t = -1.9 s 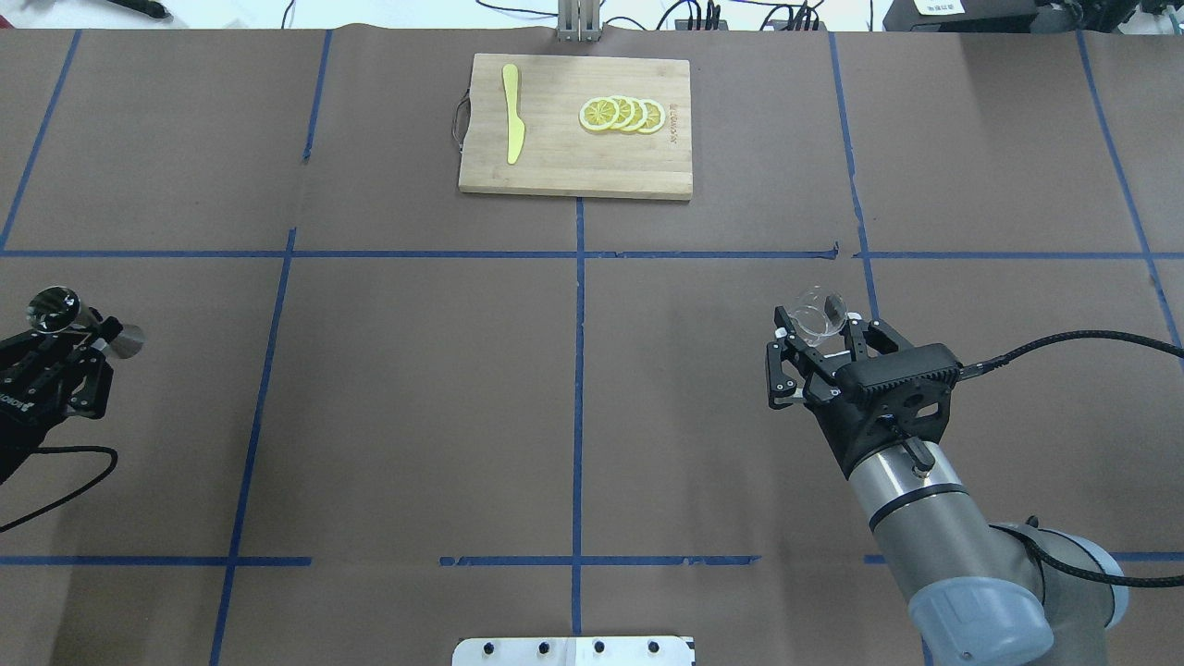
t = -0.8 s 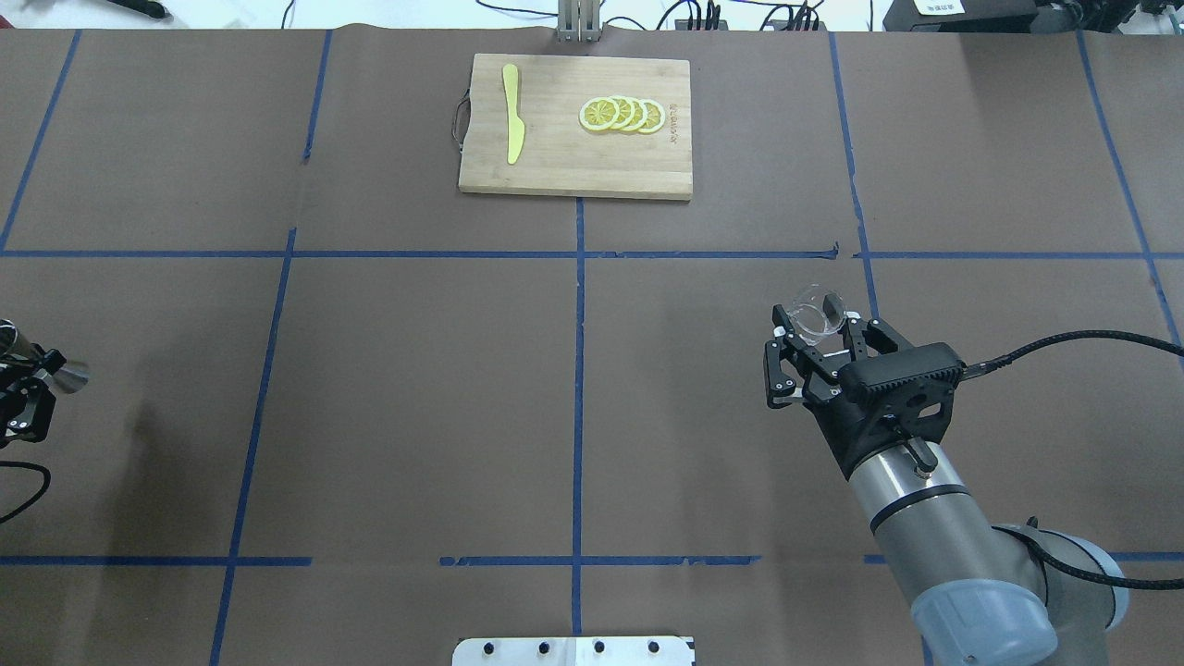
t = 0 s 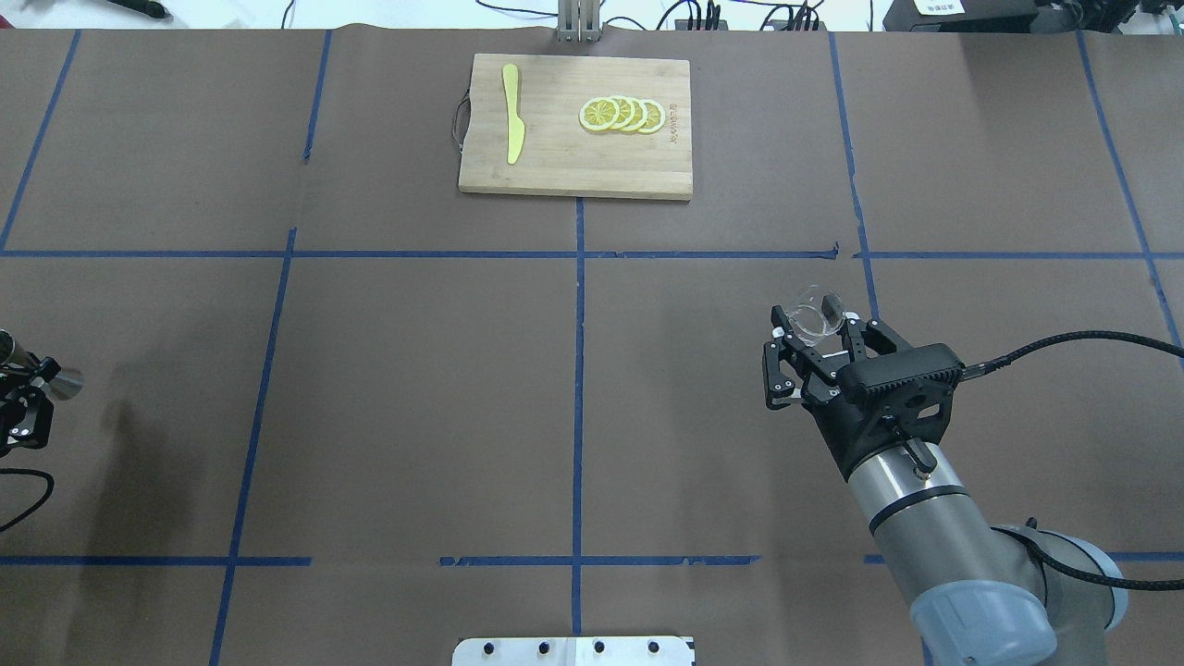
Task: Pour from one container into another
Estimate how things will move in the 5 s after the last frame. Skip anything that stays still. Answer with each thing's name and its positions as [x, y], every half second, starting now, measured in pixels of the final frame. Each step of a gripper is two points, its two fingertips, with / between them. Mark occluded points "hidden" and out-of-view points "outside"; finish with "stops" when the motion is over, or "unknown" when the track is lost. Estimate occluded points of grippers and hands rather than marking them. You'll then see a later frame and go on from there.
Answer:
steel double-cone jigger: [30, 364] [38, 371] [48, 384] [54, 392] [58, 395] [59, 398] [63, 399] [64, 400] [57, 407] stops
robot's left gripper: [40, 351]/[55, 355] [49, 360]/[64, 364] [65, 374]/[79, 379] [70, 381]/[84, 385] [72, 384]/[86, 388] [75, 387]/[89, 391] [78, 388]/[92, 393] [80, 389]/[94, 393] [76, 388]/[96, 395] [72, 387]/[98, 396] [42, 388]/[105, 408]

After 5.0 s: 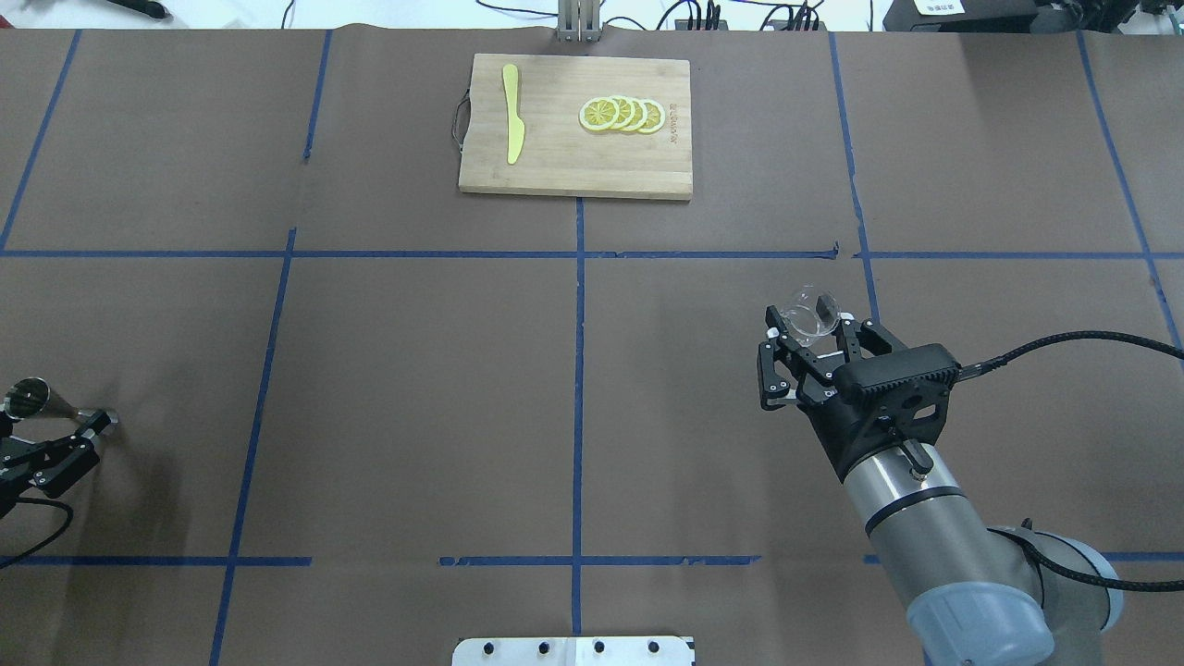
robot's left gripper: [43, 388]/[105, 408] [33, 388]/[95, 408] [17, 399]/[78, 422] [31, 424]/[88, 451] [36, 453]/[88, 483] outside/[24, 467] outside outside outside outside outside/[6, 245]

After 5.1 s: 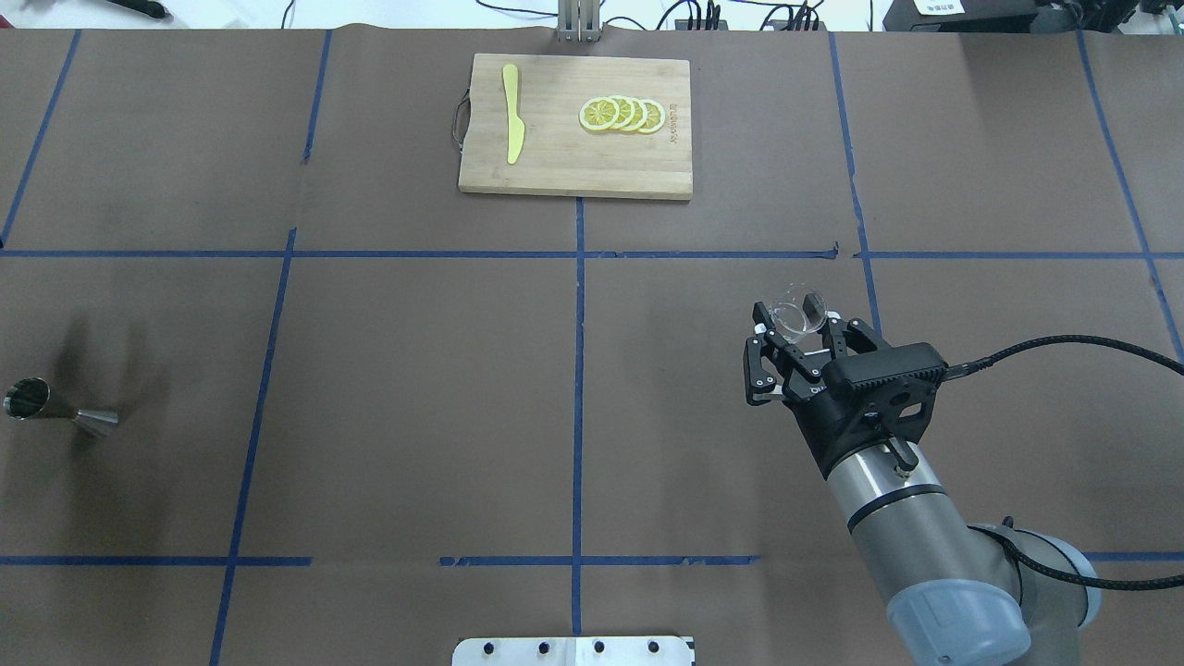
small clear glass cup: [797, 316] [832, 330] [867, 343] [887, 362] [887, 382] [883, 391] stops
robot's left gripper: outside/[1, 231] outside outside outside outside outside outside outside stops
robot's right gripper: [757, 302]/[802, 295] [773, 316]/[815, 311] [836, 325]/[877, 321] [863, 347]/[901, 343] [856, 368]/[892, 364] [852, 378]/[887, 373] [850, 382]/[885, 377] [849, 383]/[885, 378] [845, 387]/[890, 381] [837, 395]/[902, 386] [845, 402]/[910, 393]

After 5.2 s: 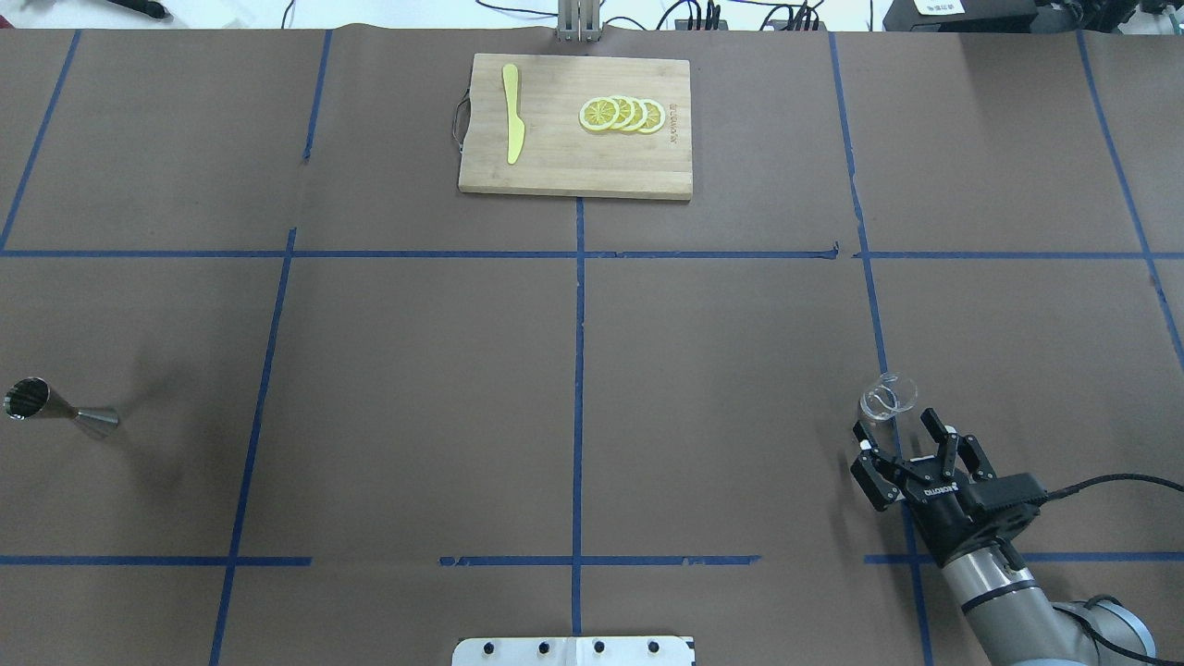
robot's right gripper: [859, 421]/[922, 411] [950, 449]/[1012, 434] [1021, 408]/[1083, 394] [997, 299]/[1062, 288] [1065, 181]/[1132, 165] outside outside outside outside outside outside

